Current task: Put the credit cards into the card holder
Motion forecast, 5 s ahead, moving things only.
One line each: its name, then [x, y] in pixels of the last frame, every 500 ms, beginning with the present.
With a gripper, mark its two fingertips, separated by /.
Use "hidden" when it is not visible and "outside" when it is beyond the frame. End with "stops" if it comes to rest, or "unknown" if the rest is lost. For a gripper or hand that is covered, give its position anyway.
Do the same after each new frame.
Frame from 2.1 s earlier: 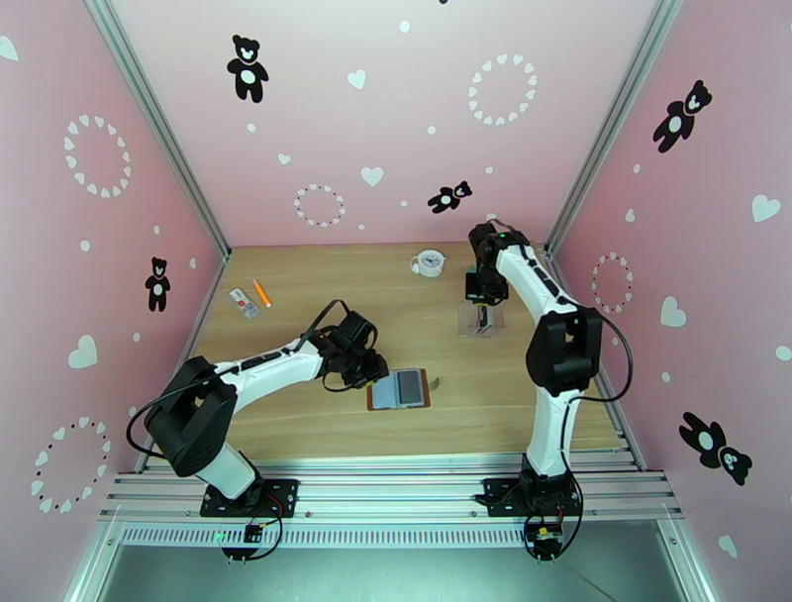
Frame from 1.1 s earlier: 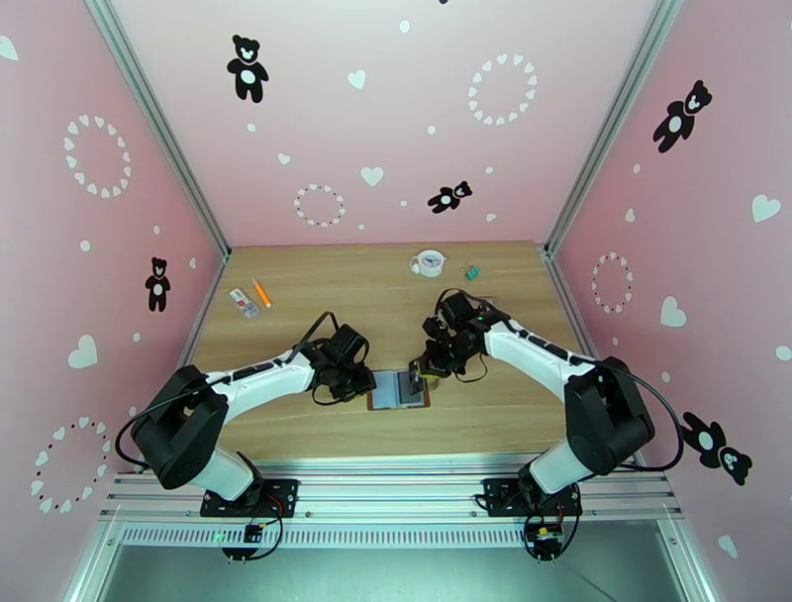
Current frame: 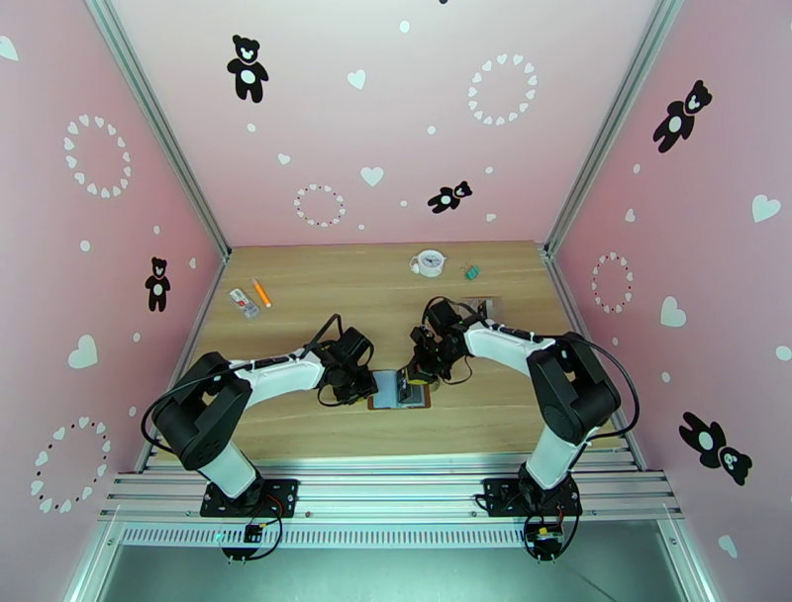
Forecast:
right gripper: [407, 380]/[411, 384] [405, 381]/[409, 385] [405, 384]/[408, 388] [404, 386]/[408, 390] [402, 387]/[406, 391] [400, 390]/[408, 393] [401, 393]/[417, 395] [402, 394]/[418, 398] [395, 396]/[411, 398] stops

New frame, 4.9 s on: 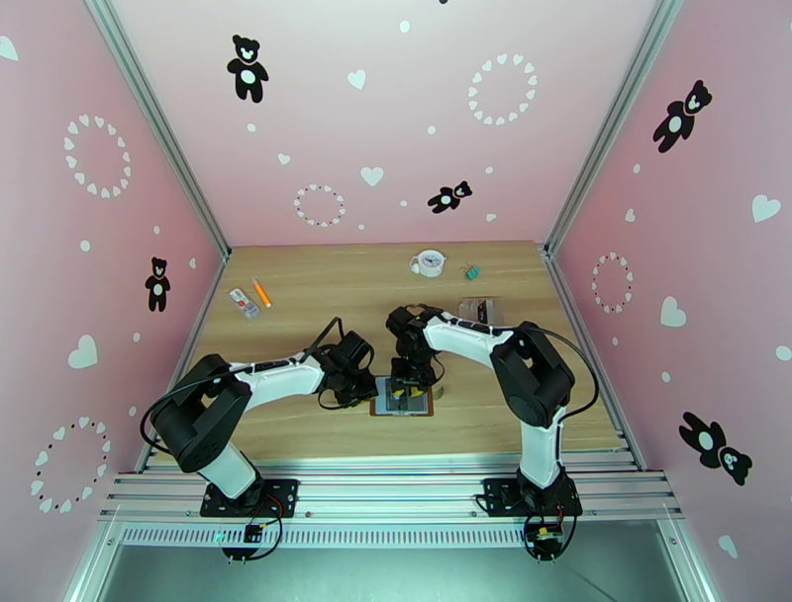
left gripper: [370, 400]/[376, 395] [370, 400]/[376, 395] [369, 399]/[376, 394] [369, 398]/[375, 393] [369, 398]/[375, 393] [372, 395]/[378, 390] [373, 396]/[381, 391] [374, 397]/[383, 391] [376, 396]/[384, 390] [379, 394]/[387, 389] [385, 391]/[395, 385]
right gripper: [396, 396]/[412, 395] [395, 398]/[410, 396] [394, 394]/[405, 393] [392, 391]/[401, 390] [393, 392]/[400, 391] [394, 393]/[401, 391] [395, 393]/[401, 391] [396, 393]/[402, 391] [396, 392]/[403, 391] [397, 390]/[405, 389] [405, 381]/[412, 380]

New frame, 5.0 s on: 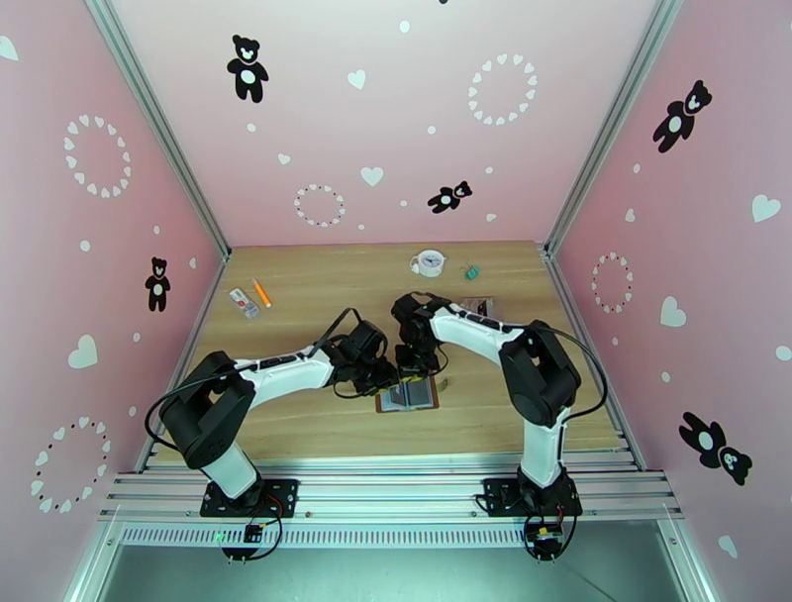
black credit card: [398, 391] [417, 391] stops
right gripper: [405, 381]/[412, 380] [420, 380]/[432, 380] [421, 380]/[435, 382] [422, 380]/[437, 383] [421, 379]/[439, 385] [420, 379]/[439, 385] [435, 364]/[452, 369] [460, 338]/[474, 341] [476, 322]/[488, 323] [477, 318]/[489, 318] [479, 316]/[490, 314]

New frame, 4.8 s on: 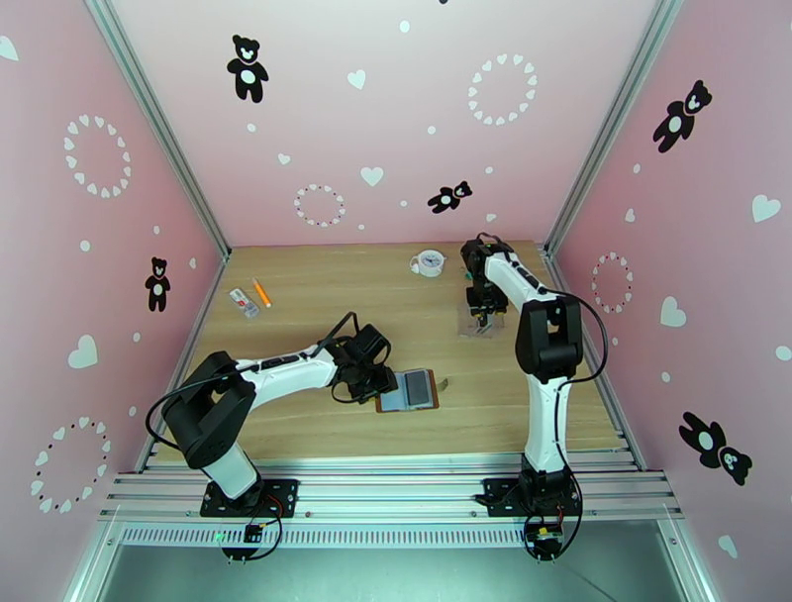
clear plastic card stand: [480, 318] [482, 318] [485, 319] [487, 319] [492, 320] [499, 320] [496, 320] [481, 322] [449, 330] [443, 332] [443, 332]
dark credit card: [484, 317] [486, 317] [488, 317] [491, 318] [496, 319] [502, 320] [500, 320] [485, 322] [454, 330] [448, 332] [448, 332]
right gripper: [478, 316]/[490, 315] [480, 315]/[491, 314] [482, 314]/[492, 313] [485, 314]/[495, 313] [489, 314]/[499, 314] [494, 316]/[504, 315] [492, 316]/[501, 316] [478, 320]/[487, 320] [448, 328]/[457, 328] stops

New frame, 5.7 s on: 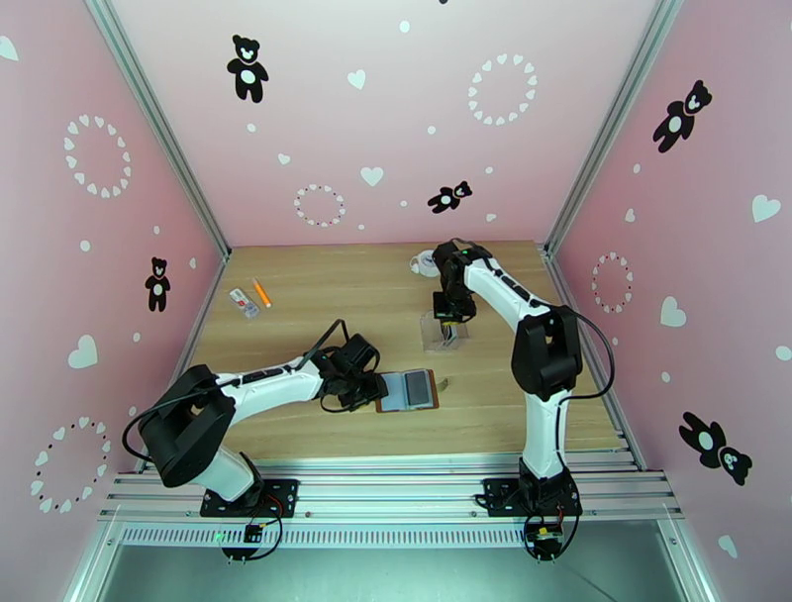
right gripper: [444, 326]/[452, 326] [445, 322]/[453, 323] [447, 325]/[454, 325] [458, 344]/[467, 345] [455, 374]/[464, 376] [449, 385]/[458, 386] stops

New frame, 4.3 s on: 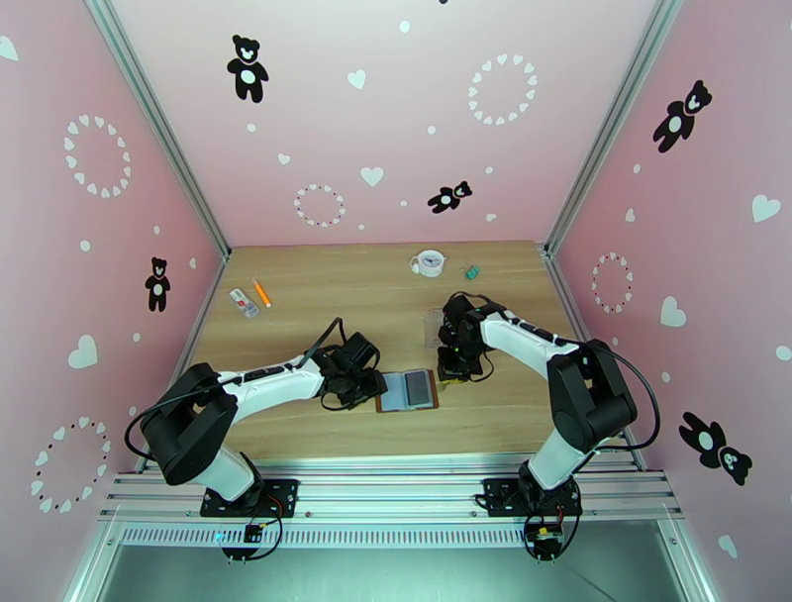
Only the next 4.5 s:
brown leather card holder: [407, 390] [407, 390] [414, 390] [421, 389] stops
left gripper: [371, 399]/[382, 393] [371, 399]/[382, 393] [382, 393]/[392, 387] [392, 387]/[401, 381] [402, 385]/[410, 379] [411, 384]/[418, 378] [414, 392]/[424, 385] [411, 395]/[421, 390] [396, 399]/[406, 394] [396, 405]/[405, 400]

